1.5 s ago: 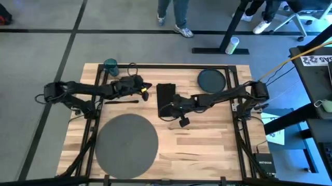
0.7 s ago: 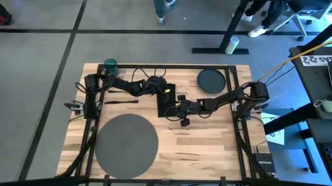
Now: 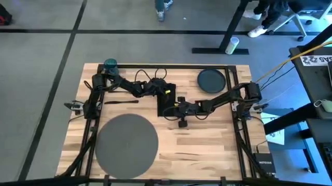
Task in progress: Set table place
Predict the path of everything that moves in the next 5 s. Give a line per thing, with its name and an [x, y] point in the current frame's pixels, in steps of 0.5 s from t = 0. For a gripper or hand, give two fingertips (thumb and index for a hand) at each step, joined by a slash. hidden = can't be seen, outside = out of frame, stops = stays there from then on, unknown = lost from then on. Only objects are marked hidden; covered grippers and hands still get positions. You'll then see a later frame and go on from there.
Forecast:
left gripper: [165, 91]/[165, 89] [164, 90]/[164, 88] [163, 89]/[163, 86] [159, 91]/[159, 87] [148, 97]/[148, 91] [137, 103]/[137, 95] [132, 106]/[132, 97] [132, 105]/[131, 99] [132, 103]/[132, 101] [134, 101]/[134, 99] [138, 118]/[139, 116]
right gripper: [172, 111]/[172, 108] [171, 113]/[171, 110] [170, 115]/[170, 112] [170, 117]/[170, 114] [170, 119]/[169, 117] [170, 121]/[169, 119] stops

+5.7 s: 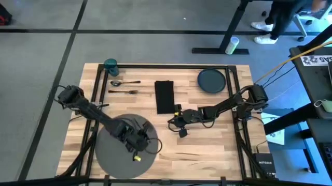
dark table knife: [141, 134] [146, 140] [144, 144] [141, 146] [141, 144] [140, 142] [140, 142] [140, 143] [141, 144] [142, 142] [144, 141]
left gripper: [144, 142]/[145, 141] [147, 148]/[149, 147] [145, 153]/[146, 153] [142, 155]/[143, 155] [142, 154]/[144, 153] [142, 151]/[144, 151] [142, 152]/[145, 151] [139, 148]/[143, 147] [135, 142]/[140, 138] [134, 140]/[138, 137] [136, 138]/[139, 136]
hand on the right: [313, 9]/[315, 12] outside outside outside outside [225, 48]/[227, 52] [194, 50]/[196, 54] [145, 33]/[148, 36] [99, 3]/[102, 6] outside outside

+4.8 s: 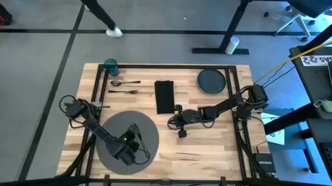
dark table knife: [142, 141] [147, 141] [150, 143] [153, 147] [154, 148] [154, 148] [154, 147] [155, 146] [155, 146] [155, 145] [159, 144]
round gray placemat: [128, 143] [132, 141] [137, 143] [140, 144] stops
left gripper: [134, 138]/[137, 136] [139, 137]/[141, 135] [142, 138]/[145, 137] [144, 141]/[146, 138] [136, 144]/[137, 141] [136, 146]/[137, 144] stops
right gripper: [169, 123]/[168, 121] [169, 123]/[168, 121] [164, 129]/[163, 127] [164, 130]/[163, 128] [158, 139]/[157, 135] [155, 146]/[154, 142] [155, 147]/[154, 143] [156, 145]/[155, 142] [156, 144]/[155, 142] [156, 144]/[155, 142] [159, 143]/[158, 141]

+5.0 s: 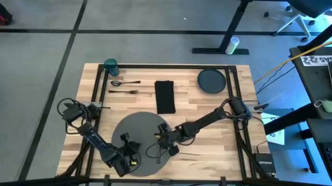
left gripper: [139, 146]/[140, 144] [139, 146]/[140, 144] [139, 147]/[140, 145] [140, 148]/[140, 146] [137, 146]/[138, 144] [135, 141]/[136, 139] [136, 142]/[137, 140] [136, 137]/[136, 135] [133, 125]/[133, 123] [137, 116]/[137, 114] [138, 104]/[138, 103]
right gripper: [159, 143]/[158, 141] [161, 146]/[160, 144] [162, 147]/[161, 145] [162, 145]/[161, 143] [163, 144]/[162, 142] [163, 144]/[162, 142] [164, 142]/[162, 138] [160, 130]/[158, 126] [152, 116]/[151, 114] [152, 109]/[151, 108] [152, 100]/[151, 98]

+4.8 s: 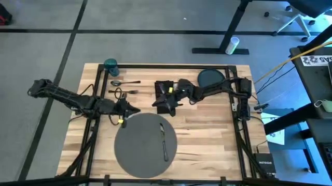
left gripper: [140, 111]/[140, 110] [135, 94]/[135, 93] [131, 82]/[130, 80] [128, 87]/[127, 83] [130, 86]/[128, 80] [126, 86]/[125, 78] [126, 86]/[125, 78] [127, 84]/[126, 80] [128, 83]/[127, 80] stops
right gripper: [153, 106]/[152, 104] [151, 90]/[151, 89] [150, 79]/[149, 77] [149, 85]/[149, 83] [151, 88]/[150, 85] [154, 90]/[151, 86] [154, 90]/[151, 86] [154, 90]/[152, 87] stops
hand on the left: outside outside outside outside outside outside outside [104, 183]/[102, 178] [104, 183]/[102, 176] [103, 181]/[101, 173] [102, 180]/[101, 171]

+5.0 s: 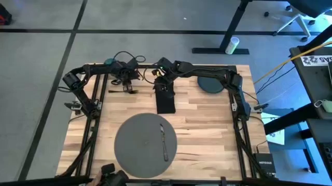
dark metal spoon: [126, 81] [125, 80] [126, 81] [127, 82] [132, 92] [137, 102] [148, 110] [168, 115] [172, 128] [170, 139] [171, 143]
left gripper: [129, 81]/[128, 79] [127, 80]/[126, 78] [127, 81]/[127, 79] [128, 83]/[128, 81] [133, 93]/[134, 91] [139, 103]/[139, 101] [149, 111]/[150, 110] [168, 117]/[169, 115] [172, 130]/[173, 129] [170, 141]/[172, 140] [170, 145]/[172, 144]
right gripper: [155, 92]/[153, 88] [155, 92]/[154, 89] [155, 92]/[154, 89] [156, 92]/[154, 89] [165, 92]/[162, 88] [174, 92]/[171, 87] [182, 90]/[179, 85] [189, 86]/[186, 83] stops
hand on the left: [102, 180]/[101, 171] [99, 179]/[98, 173] [99, 181]/[98, 175] [106, 183]/[105, 178] outside outside outside outside outside outside outside

